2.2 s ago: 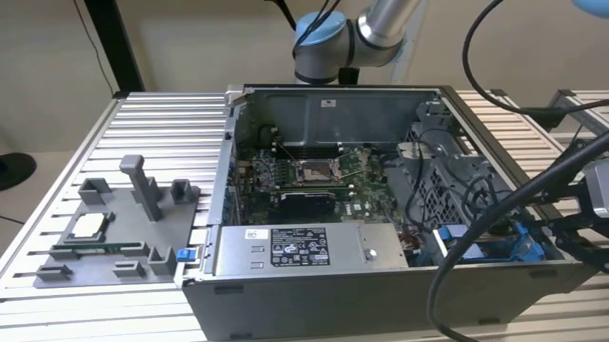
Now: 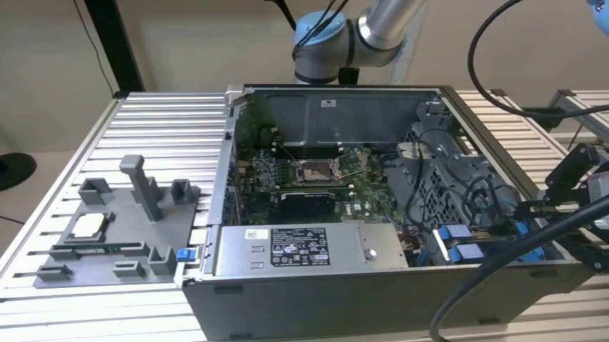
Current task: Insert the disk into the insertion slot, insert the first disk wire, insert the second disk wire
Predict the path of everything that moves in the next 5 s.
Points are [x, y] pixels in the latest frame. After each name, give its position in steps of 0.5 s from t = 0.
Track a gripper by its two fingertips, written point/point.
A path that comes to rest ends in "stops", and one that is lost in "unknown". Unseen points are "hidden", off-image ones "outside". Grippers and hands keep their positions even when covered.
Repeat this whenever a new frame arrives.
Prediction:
gripper: [526, 208]/[526, 208] [525, 206]/[525, 206] [526, 197]/[526, 197] [518, 194]/[518, 194] [510, 196]/[510, 196] [505, 191]/[505, 191] [498, 198]/[498, 198] [494, 210]/[494, 210] [492, 225]/[492, 225] [493, 238]/[493, 238] [496, 250]/[496, 250]

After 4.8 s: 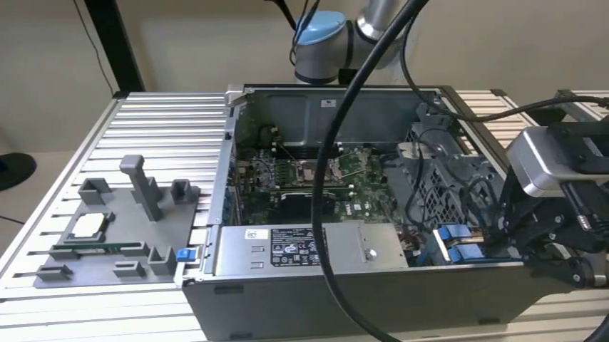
gripper: [495, 247]/[495, 247] [496, 251]/[496, 251] [491, 245]/[491, 245] [482, 229]/[482, 229] [477, 216]/[477, 216] [490, 220]/[490, 220] stops

